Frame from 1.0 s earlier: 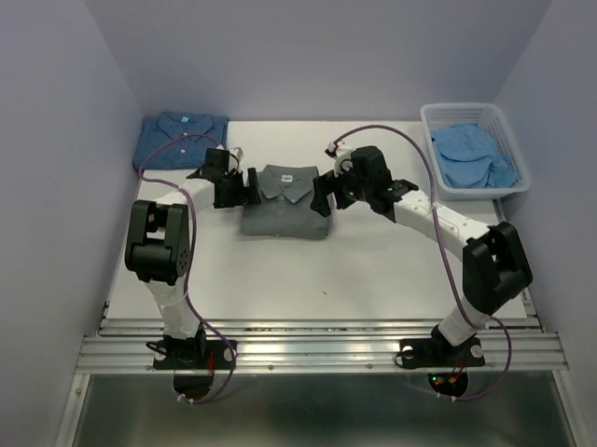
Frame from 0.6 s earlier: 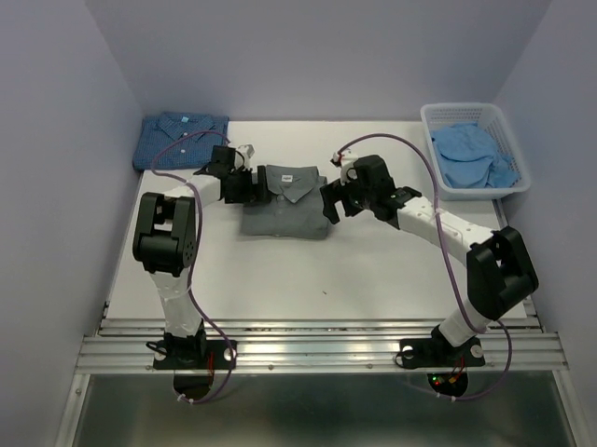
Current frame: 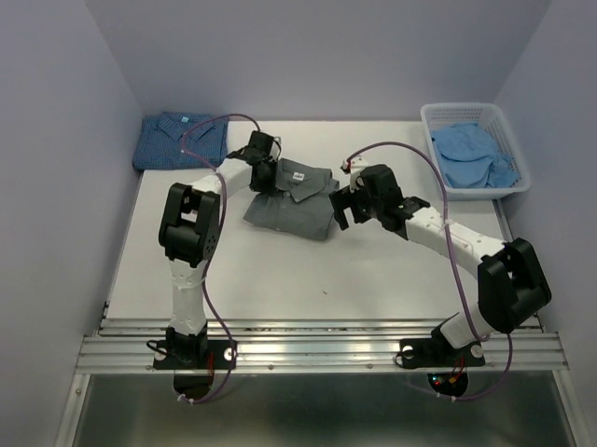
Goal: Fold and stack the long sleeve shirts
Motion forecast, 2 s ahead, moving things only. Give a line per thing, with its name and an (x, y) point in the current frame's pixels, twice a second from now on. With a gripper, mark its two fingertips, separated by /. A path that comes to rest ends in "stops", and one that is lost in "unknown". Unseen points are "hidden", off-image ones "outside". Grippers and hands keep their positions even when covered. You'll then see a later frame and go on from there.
grey folded shirt: (292, 199) (258, 146) (218, 116) (200, 123) (188, 135)
robot's left gripper: (270, 191)/(270, 191) (237, 129)/(237, 129) (195, 96)/(195, 96) (177, 108)/(177, 108) (144, 120)/(173, 117)

